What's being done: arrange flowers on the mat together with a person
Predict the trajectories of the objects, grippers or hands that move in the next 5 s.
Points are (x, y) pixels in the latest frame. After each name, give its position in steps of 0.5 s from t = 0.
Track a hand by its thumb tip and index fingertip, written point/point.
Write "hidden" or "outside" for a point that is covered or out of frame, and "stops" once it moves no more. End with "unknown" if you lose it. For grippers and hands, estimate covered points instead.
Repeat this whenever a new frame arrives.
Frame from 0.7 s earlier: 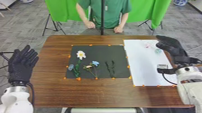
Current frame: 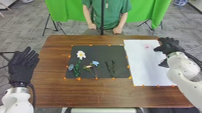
teal flower head: hidden hidden hidden hidden (149, 47) (120, 46) (115, 52) (110, 57) (110, 61) stops
left robot hand: (39, 59)/(38, 54) (41, 60)/(41, 55) (43, 61)/(43, 56) (45, 62)/(46, 57) (46, 62)/(46, 58) (46, 62)/(46, 58) (45, 62)/(46, 57) (45, 62)/(45, 57) (46, 61)/(46, 57) stops
right robot hand: (154, 50)/(158, 40) (156, 51)/(159, 44) (157, 52)/(159, 47) (155, 54)/(157, 49) (149, 48)/(150, 44) (122, 47)/(121, 43) (117, 53)/(115, 49) (112, 59)/(110, 54) (111, 62)/(109, 57) (113, 60)/(110, 53) (121, 46)/(119, 39)

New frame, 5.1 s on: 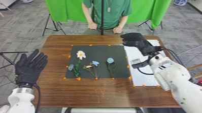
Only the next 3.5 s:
left robot hand: (47, 61)/(47, 56) (42, 58)/(41, 53) (41, 58)/(40, 53) (42, 58)/(40, 53) (41, 57)/(40, 52) (41, 57)/(39, 52) stops
right robot hand: (123, 44)/(121, 36) (139, 47)/(140, 40) (142, 51)/(142, 48) (141, 51)/(141, 48) (140, 52)/(139, 49) stops
human hand on the left: (96, 26)/(96, 29) (106, 28)/(105, 31) (140, 36)/(138, 38) (136, 52)/(136, 53) (127, 55)/(125, 58) (127, 44)/(126, 47) (112, 34)/(111, 37) (97, 25)/(96, 27)
human hand on the right: (114, 30)/(115, 33) (114, 30)/(115, 33) (115, 29)/(116, 32) (117, 29)/(118, 32) (118, 30)/(119, 32) (116, 30)/(117, 32) (116, 30)/(116, 33) (115, 30)/(115, 33)

